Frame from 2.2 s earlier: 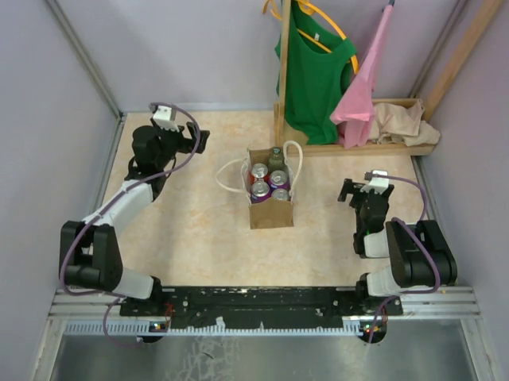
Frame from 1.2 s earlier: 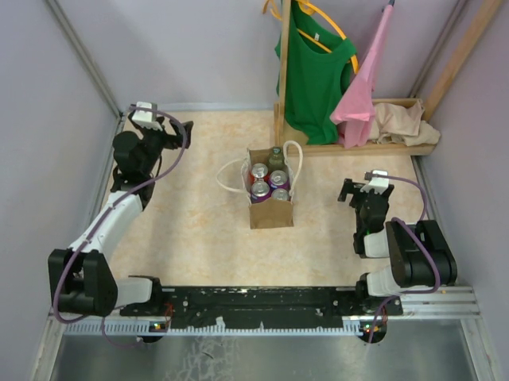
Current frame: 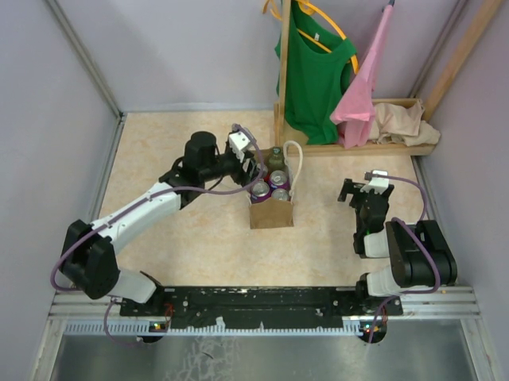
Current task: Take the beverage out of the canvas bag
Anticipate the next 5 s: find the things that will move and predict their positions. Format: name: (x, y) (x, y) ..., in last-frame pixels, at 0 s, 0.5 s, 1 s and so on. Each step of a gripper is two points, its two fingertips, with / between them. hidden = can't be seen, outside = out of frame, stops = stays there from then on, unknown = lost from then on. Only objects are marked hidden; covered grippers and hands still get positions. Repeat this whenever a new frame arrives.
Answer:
purple soda can: (260, 198) (260, 198) (260, 198) (260, 198) hidden hidden hidden hidden hidden hidden (259, 169)
robot's left gripper: (255, 156)/(267, 173) (256, 178)/(269, 197) (251, 183)/(267, 204) (251, 181)/(268, 201) (252, 182)/(269, 201) (251, 182)/(268, 201) (251, 186)/(267, 202) (253, 190)/(268, 204) (255, 189)/(267, 202) (255, 179)/(268, 192) (253, 155)/(268, 169)

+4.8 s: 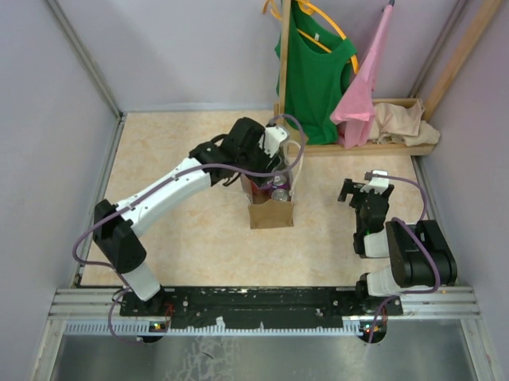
purple soda can: (263, 175) (254, 162) hidden (212, 148) (206, 152) (201, 170) (198, 179) (198, 183) (198, 183) hidden (198, 183)
robot's left gripper: (257, 162)/(271, 177) (232, 138)/(249, 150) (196, 116)/(215, 122) (199, 142)/(217, 146) (195, 147)/(213, 150) (189, 163)/(207, 166) (186, 176)/(204, 178) (182, 172)/(207, 174) (208, 138)/(232, 148) (261, 160)/(272, 175) (264, 181)/(276, 203)

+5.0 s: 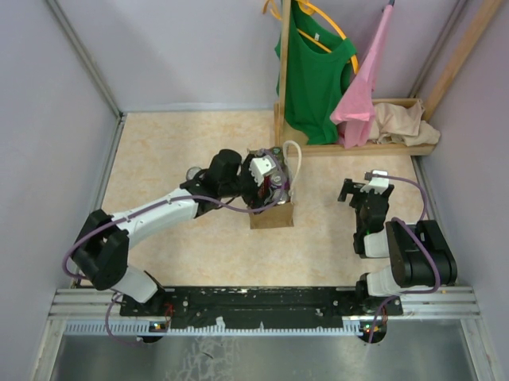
red cola can: (279, 203) (279, 203) hidden hidden hidden hidden hidden hidden hidden (288, 187) hidden
robot's left gripper: (264, 181)/(276, 203) (269, 187)/(280, 210) (276, 183)/(289, 204) (277, 188)/(291, 203) (277, 186)/(293, 206) (279, 186)/(293, 206) (280, 191)/(294, 210) (281, 195)/(292, 209) (279, 194)/(290, 208) (281, 174)/(293, 190) (262, 154)/(276, 169)

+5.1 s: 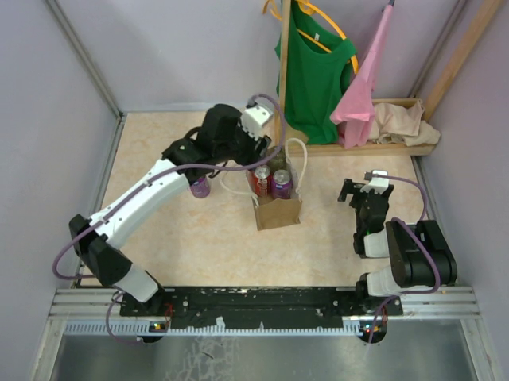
red cola can: hidden hidden (216, 148) (225, 167) (225, 177) stops
robot's left gripper: (248, 141)/(264, 155) (198, 119)/(218, 127) (206, 139)/(224, 145) (216, 158)/(232, 164) (219, 170)/(235, 176) (218, 171)/(234, 177) (214, 166)/(236, 174) (220, 121)/(244, 135) (272, 155)/(286, 178) (275, 156)/(290, 177) (273, 165)/(289, 184)

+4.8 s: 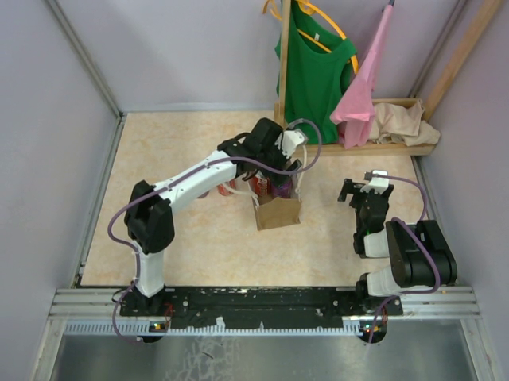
purple soda can: (282, 185) (282, 185) (282, 185) (282, 185) (282, 180) (282, 171) hidden (202, 171) (215, 197) (220, 201) (221, 204)
robot's left gripper: (273, 163)/(288, 181) (276, 171)/(291, 189) (278, 174)/(291, 190) (280, 175)/(291, 188) (277, 173)/(289, 186) (272, 141)/(285, 157) (225, 116)/(243, 130) (193, 160)/(212, 169) (207, 186)/(224, 193) (212, 189)/(229, 196) (211, 192)/(232, 199)

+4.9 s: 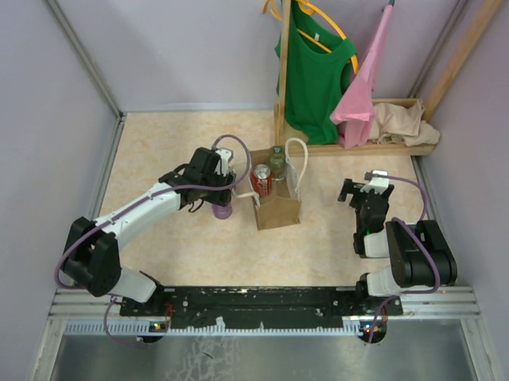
robot's left gripper: (213, 193)/(230, 199) (207, 167)/(233, 176) (214, 112)/(242, 127) (267, 137)/(278, 147) (274, 143)/(284, 151) (274, 143)/(284, 150) (272, 145)/(281, 151) stops

